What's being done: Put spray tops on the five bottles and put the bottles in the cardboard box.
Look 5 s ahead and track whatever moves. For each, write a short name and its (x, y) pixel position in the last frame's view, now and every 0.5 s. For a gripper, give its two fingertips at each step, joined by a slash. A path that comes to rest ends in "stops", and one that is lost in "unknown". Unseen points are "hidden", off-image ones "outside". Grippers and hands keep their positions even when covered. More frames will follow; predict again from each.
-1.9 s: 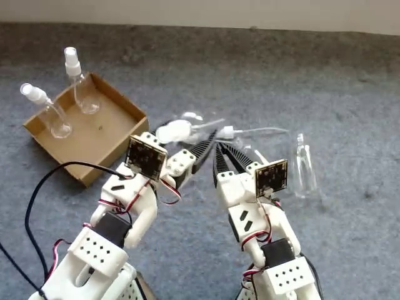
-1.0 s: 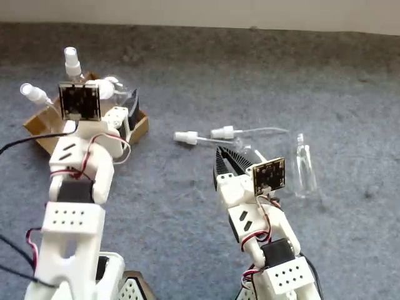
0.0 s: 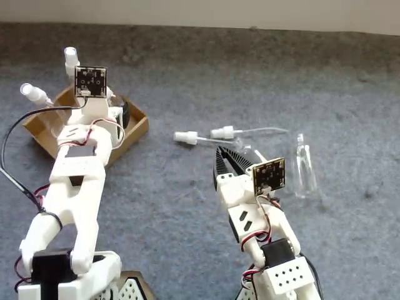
clear bottle with spray top: (107, 99) (106, 97) (109, 105) (110, 108) (110, 108) (112, 108) (114, 108) (114, 108) (114, 111) stops
left gripper: (95, 104)/(127, 103) (94, 102)/(126, 100) (98, 111)/(129, 108) (99, 113)/(129, 110) (99, 114)/(129, 111) (99, 114)/(131, 111) (99, 114)/(132, 111) (99, 114)/(132, 111) (99, 114)/(136, 110) (97, 109)/(137, 104) (92, 97)/(134, 91)

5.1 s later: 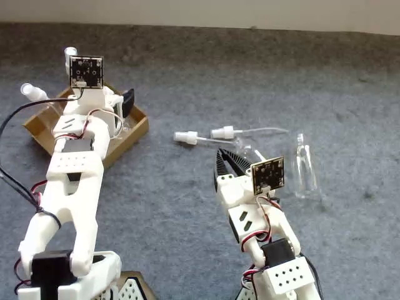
clear plastic bottle: (261, 167) (261, 167) (261, 167) (261, 167) (261, 167) (261, 167) (261, 167) (261, 167) (259, 168) (255, 171) (245, 178)
left gripper: (91, 94)/(134, 89) (88, 80)/(134, 77) (113, 89)/(160, 95) (161, 122)/(202, 141) (192, 143)/(229, 168) (218, 153)/(255, 169) (244, 163)/(281, 171) (236, 163)/(267, 149) (239, 169)/(270, 157) (240, 170)/(266, 160) (234, 168)/(260, 170)
right gripper: (218, 148)/(221, 148) (219, 148)/(221, 148) (236, 146)/(239, 145) (296, 154)/(300, 154) (366, 181)/(370, 182) (362, 198)/(366, 200) (359, 215)/(362, 217) (359, 215)/(362, 217) (353, 214)/(357, 216) stops

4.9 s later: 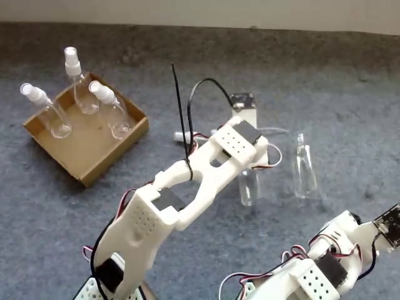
clear plastic bottle: (248, 177) (235, 182) (211, 169) (186, 183) (160, 197) (151, 200) (145, 198) (147, 194) stops
left gripper: (236, 168)/(261, 168) (226, 169)/(254, 179) (208, 152)/(234, 166) (182, 169)/(206, 187) (157, 185)/(177, 208) (146, 185)/(167, 205) (138, 184)/(160, 202) (138, 182)/(163, 201) (138, 178)/(169, 200) (137, 175)/(169, 201) (142, 181)/(166, 208)

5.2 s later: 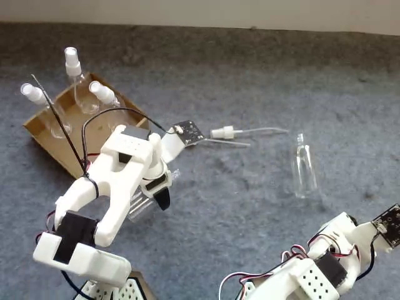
clear plastic bottle: (149, 197) (152, 187) (155, 181) (159, 178) (177, 185) (169, 176) (168, 160) (158, 159) (154, 160) (153, 162) (153, 164)
left gripper: (143, 183)/(165, 210) (144, 173)/(164, 196) (149, 166)/(172, 189) (153, 160)/(182, 184) (166, 169)/(194, 200) (157, 166)/(185, 190) (152, 153)/(189, 165) (141, 155)/(178, 163) (138, 156)/(174, 164) (138, 157)/(174, 166) (138, 158)/(173, 168)
right gripper: (349, 216)/(353, 218) (349, 216)/(353, 218) (346, 216)/(349, 218) (340, 217)/(344, 219) (326, 204)/(330, 205) (318, 189)/(322, 189) (289, 167)/(294, 166) (260, 146)/(266, 143) (247, 140)/(253, 133) (240, 141)/(244, 129) (232, 141)/(235, 125)

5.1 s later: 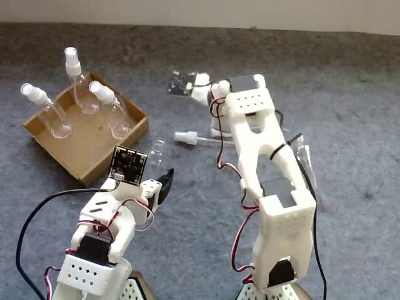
clear plastic bottle: (152, 165) (152, 165) (153, 165) (155, 162) (161, 156) (184, 163) (197, 171) (221, 189) (238, 202) (236, 201) (235, 199)
white spray top with tube: (241, 132) (241, 132) (242, 132) (244, 133) hidden hidden (271, 27) (294, 89) (309, 133) (303, 130) (298, 127)
white spray top with tube: (202, 139) (202, 139) (200, 154) (198, 169) stops
left gripper: (138, 159)/(173, 168) (138, 159)/(173, 168) (138, 159)/(173, 168) (141, 156)/(176, 165) (148, 149)/(183, 158) (172, 156)/(206, 168) (184, 161)/(217, 178) (212, 176)/(241, 199) (233, 186)/(259, 214) (231, 184)/(257, 212) (229, 182)/(256, 209)
right gripper: (230, 141)/(233, 124) (228, 142)/(230, 126) (228, 140)/(229, 127) (230, 121)/(233, 111) (233, 78)/(242, 69) (248, 41)/(264, 36) (258, 24)/(282, 21) (279, 81)/(306, 79) (294, 121)/(323, 120) (289, 116)/(317, 117) (284, 111)/(311, 114)

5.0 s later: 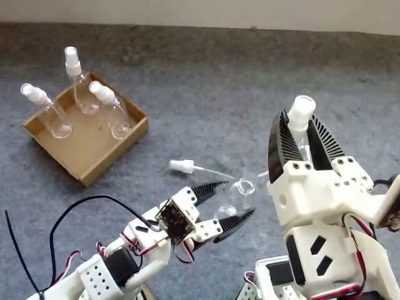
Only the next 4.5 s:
clear plastic bottle: (235, 199) (233, 200) (231, 199) (233, 196) (229, 187) (223, 180) (221, 178) (217, 170) (216, 166) (219, 167)
white spray top with tube: (298, 127) (282, 126) (267, 126) (257, 129) (248, 148) (241, 155) (238, 153) (231, 147) stops
left gripper: (229, 182)/(256, 209) (226, 184)/(253, 210) (224, 184)/(250, 211) (227, 180)/(253, 208) (223, 169)/(248, 198) (217, 161)/(242, 190) (215, 160)/(239, 189) (209, 154)/(240, 177) (206, 150)/(240, 171) (209, 151)/(241, 173)
right gripper: (284, 111)/(311, 114) (267, 111)/(295, 112) (252, 113)/(280, 111) (243, 118)/(268, 115) (237, 136)/(262, 134) (230, 154)/(263, 146) (226, 157)/(265, 143) (246, 147)/(280, 137) (265, 127)/(275, 125) (253, 122)/(258, 121)

